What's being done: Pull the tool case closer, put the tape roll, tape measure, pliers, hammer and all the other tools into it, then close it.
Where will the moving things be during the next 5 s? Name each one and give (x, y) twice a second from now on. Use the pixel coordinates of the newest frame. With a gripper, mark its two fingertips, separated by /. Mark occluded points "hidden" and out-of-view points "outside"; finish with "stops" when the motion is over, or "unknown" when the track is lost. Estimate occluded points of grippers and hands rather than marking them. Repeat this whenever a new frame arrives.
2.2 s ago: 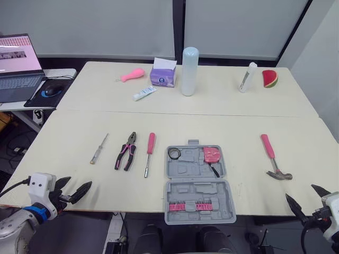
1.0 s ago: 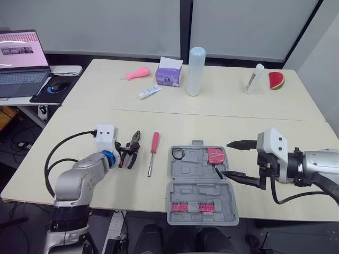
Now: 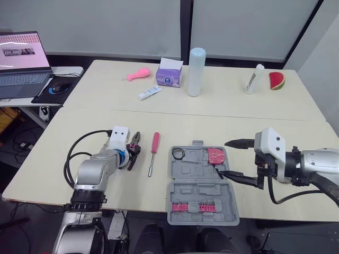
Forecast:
pink and black pliers: (131, 151) (143, 139) (180, 156) (195, 163) (195, 164) (195, 164) (196, 164) (196, 164) (197, 165) (191, 165) (189, 166)
left gripper: (128, 147)/(137, 148) (147, 135)/(151, 142) (182, 151)/(184, 160) (197, 158)/(197, 168) (197, 158)/(197, 168) (197, 159)/(197, 169) (183, 160)/(181, 176) (170, 161)/(165, 182) (156, 162)/(149, 189) (156, 160)/(151, 187) (159, 159)/(155, 185)
right gripper: (218, 172)/(224, 144) (226, 173)/(234, 147) (216, 179)/(225, 153) (209, 179)/(216, 158) (204, 174)/(208, 161) (199, 169)/(200, 165) (202, 168)/(203, 164) (205, 167)/(206, 163) (209, 166)/(209, 162) (200, 166)/(201, 163) (198, 166)/(199, 163)

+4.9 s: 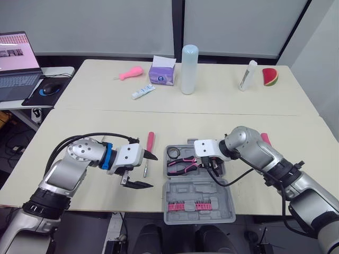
pink and black pliers: (189, 166) (190, 168) (190, 168) (190, 168) (192, 168) (190, 168) (192, 168) (194, 167) (195, 164) (197, 162) (198, 155)
grey tool case: (197, 184) (197, 184) (197, 184) (197, 184) (199, 184) (198, 184) (198, 184) (199, 182) (200, 180) (201, 178) (201, 169)
clear tester screwdriver: (99, 149) (99, 149) (99, 149) (99, 149) (101, 148) (99, 149) (100, 149) (102, 148) (103, 147) stops
left gripper: (158, 159)/(154, 186) (160, 157)/(157, 183) (161, 158)/(159, 185) (159, 159)/(159, 185) (147, 152)/(151, 176) (117, 168)/(128, 186) (143, 177)/(146, 186) (155, 176)/(157, 182) (164, 172)/(165, 176) (173, 167)/(174, 170) (177, 160)/(177, 162)
right gripper: (199, 167)/(199, 164) (195, 165)/(196, 162) (185, 159)/(186, 157) (186, 164)/(187, 161) (192, 144)/(192, 142) (258, 176)/(260, 174) (255, 181)/(256, 179) (247, 180)/(247, 179) (238, 179)/(238, 177) (229, 177)/(229, 175) (227, 168)/(227, 166)

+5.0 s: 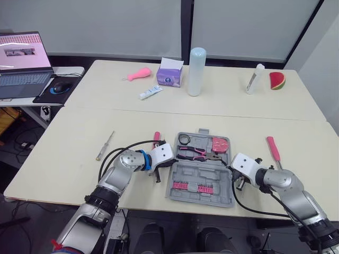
left gripper: (177, 160)/(177, 162) (177, 158)/(177, 160) (177, 157)/(177, 158) (174, 156)/(174, 158) (146, 149)/(147, 151) (97, 163)/(108, 166) (76, 176)/(96, 180) (72, 174)/(93, 179) (76, 167)/(96, 171) (89, 154)/(105, 157) (101, 145)/(109, 147)
right gripper: (227, 168)/(227, 166) (226, 165)/(226, 164) (225, 163)/(225, 161) (229, 163)/(229, 161) (252, 164)/(253, 162) (286, 183)/(292, 180) (280, 195)/(297, 185) (247, 186)/(261, 165) (221, 178)/(228, 150) (213, 179)/(219, 151) (208, 181)/(214, 151)

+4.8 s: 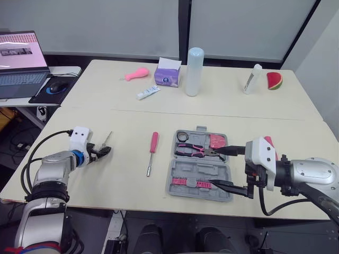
clear tester screwdriver: (103, 147) (106, 147) (130, 150) (184, 160) (194, 163) (196, 164) stops
left gripper: (96, 146)/(111, 148) (108, 145)/(110, 146) (136, 149)/(137, 151) (188, 161)/(188, 163) (195, 163)/(195, 165) (198, 164)/(198, 168) (200, 165)/(202, 170) (199, 161)/(199, 164) (198, 162)/(198, 164) (195, 158)/(195, 160) (158, 150)/(158, 152)
right gripper: (208, 180)/(213, 151) (210, 181)/(216, 151) (218, 179)/(227, 151) (228, 186)/(238, 160) (229, 187)/(240, 162) (229, 188)/(240, 163) (229, 189)/(239, 165) (228, 188)/(239, 163) (228, 188)/(239, 163) (228, 183)/(240, 159) (262, 170)/(283, 154)

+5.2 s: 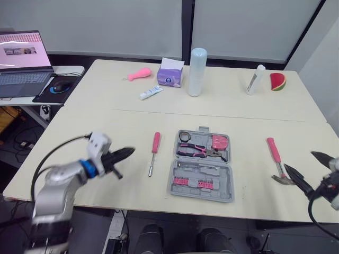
pink-handled hammer: (280, 162) (276, 161) (276, 161) (277, 160) (277, 160) (278, 160) (277, 159) (261, 163) (218, 169) (202, 175) (199, 174)
left gripper: (134, 148)/(135, 150) (115, 178)/(128, 185) (114, 178)/(131, 191) (161, 155)/(165, 182) (179, 156)/(179, 184) (185, 153)/(184, 180) (185, 151)/(186, 179) (162, 154)/(161, 180) (152, 160)/(149, 187) (153, 162)/(150, 189) (155, 161)/(152, 188)
right gripper: (284, 164)/(310, 152) (298, 190)/(326, 187) (292, 190)/(317, 183) (279, 168)/(301, 159) (275, 162)/(291, 156) (274, 167)/(287, 165) (276, 167)/(282, 165) (265, 169)/(269, 165) (228, 171)/(229, 168) (211, 176)/(212, 173) (208, 176)/(209, 172)

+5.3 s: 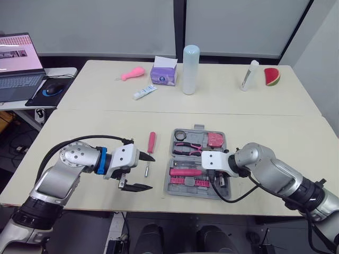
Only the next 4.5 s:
left gripper: (156, 160)/(153, 187) (157, 161)/(155, 187) (156, 161)/(155, 188) (140, 150)/(146, 172) (124, 139)/(138, 156) (74, 169)/(97, 167) (72, 177)/(96, 173) (84, 168)/(107, 165) (106, 156)/(128, 155) (129, 146)/(149, 145)
right gripper: (206, 176)/(207, 172) (194, 171)/(197, 169) (195, 175)/(196, 173) (207, 167)/(208, 165) (219, 159)/(220, 157) (275, 172)/(279, 170) (276, 176)/(294, 170) (260, 172)/(277, 159) (238, 172)/(252, 153) (220, 176)/(229, 152)

